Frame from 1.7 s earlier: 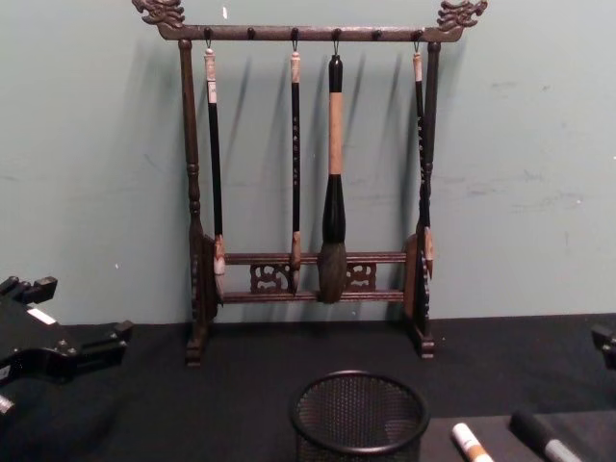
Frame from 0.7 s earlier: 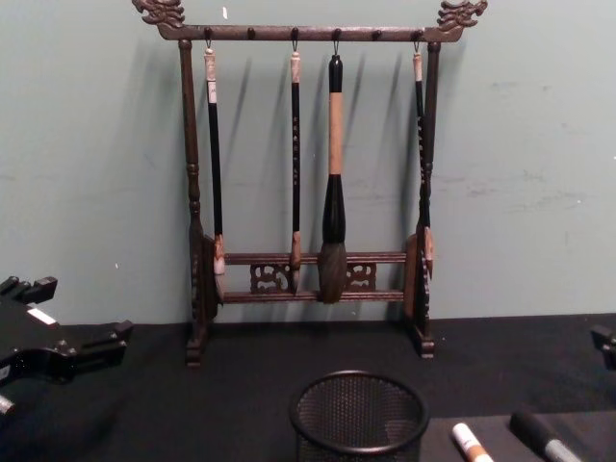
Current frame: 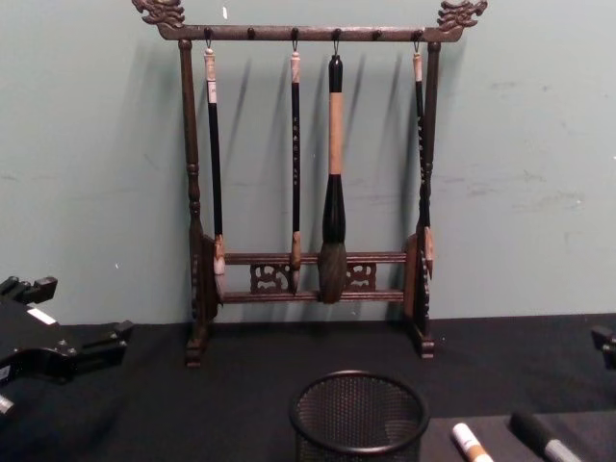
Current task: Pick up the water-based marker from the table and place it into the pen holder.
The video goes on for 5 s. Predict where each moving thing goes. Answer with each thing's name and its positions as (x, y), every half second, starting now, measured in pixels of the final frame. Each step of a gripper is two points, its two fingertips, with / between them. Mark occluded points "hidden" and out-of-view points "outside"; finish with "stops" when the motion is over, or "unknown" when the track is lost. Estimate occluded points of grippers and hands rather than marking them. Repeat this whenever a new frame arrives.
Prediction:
robot's right gripper: (602, 335)/outside (602, 335)/outside (606, 340)/outside (586, 347)/outside (504, 359)/(568, 326) (451, 404)/(515, 365) (442, 452)/(505, 412) outside/(512, 436) outside/(513, 447) outside/(510, 447) outside/(504, 439)

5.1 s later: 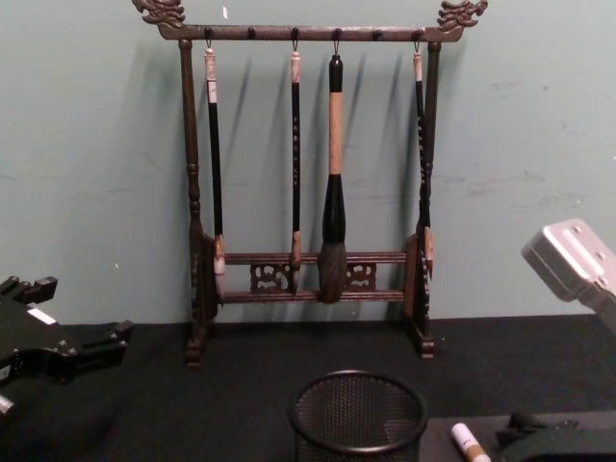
white marker with gold band: (499, 460) (499, 460) (499, 460) (497, 460) (495, 460) (493, 460) (458, 394) (423, 325) (388, 257) (352, 292) (331, 319)
robot's right gripper: outside/(503, 440) outside/(501, 441) outside/(500, 440) outside/(487, 448) outside/(478, 456) (464, 453)/(475, 446) (455, 344)/(467, 338) (428, 239)/(441, 234) (359, 215)/(372, 211) (314, 254)/(326, 250) (298, 277)/(311, 274)

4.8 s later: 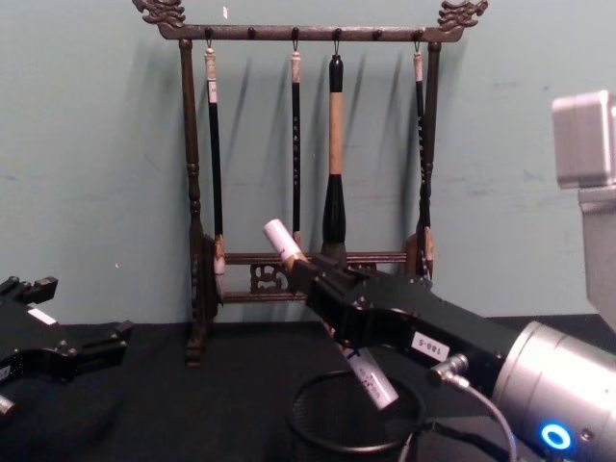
white marker with gold band: (330, 314) (332, 327) (333, 339) (328, 365) (336, 410) stops
robot's right gripper: (299, 271)/(312, 267) (301, 290)/(313, 286) (303, 302)/(315, 298) (298, 303)/(316, 297) (279, 307)/(330, 291) (297, 288)/(365, 266) (433, 259)/(499, 239) (510, 358)/(575, 328) (524, 423)/(587, 392) (522, 453)/(585, 420) (524, 460)/(587, 427)

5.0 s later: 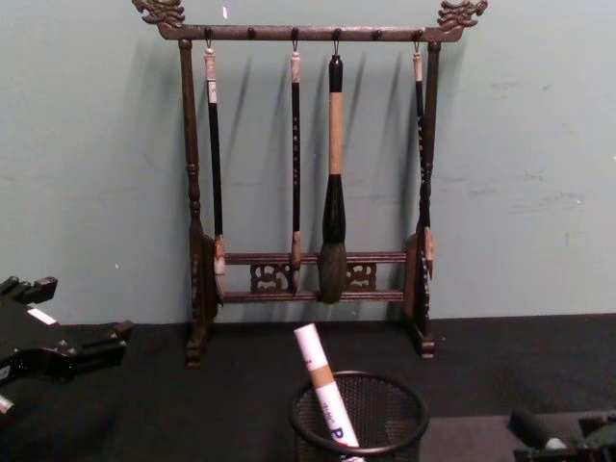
white marker with gold band: (335, 412) (335, 412) (335, 412) (335, 412) (335, 412) (335, 412) (335, 412) (335, 413) (335, 413) (335, 414) (324, 429)
black and gray marker: (570, 460) (570, 460) (570, 460) (569, 460) (557, 444) (518, 356) (424, 276) (384, 282) (361, 309) (338, 336) (336, 408)
robot's right gripper: (524, 460)/(587, 427) outside/(586, 435) outside/(584, 436) (539, 458)/(570, 442) (550, 453)/(564, 447) (505, 357)/(518, 352) (403, 239)/(416, 234) (331, 260)/(344, 257) (317, 290)/(331, 286) (317, 310)/(330, 306) (308, 310)/(335, 302)

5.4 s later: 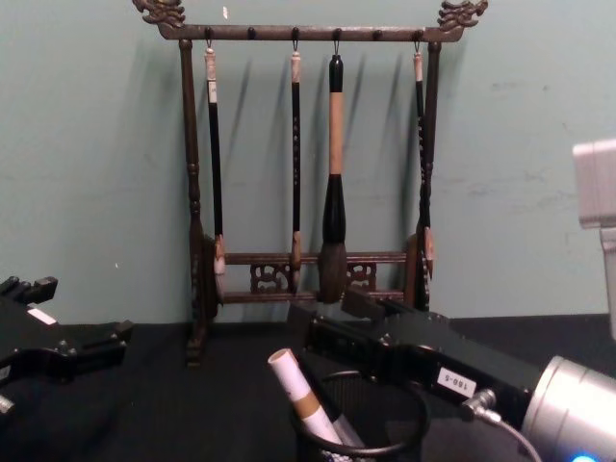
robot's right gripper: (294, 314)/(346, 299) (362, 263)/(424, 249) (498, 307)/(566, 280) (524, 360)/(592, 320) stops

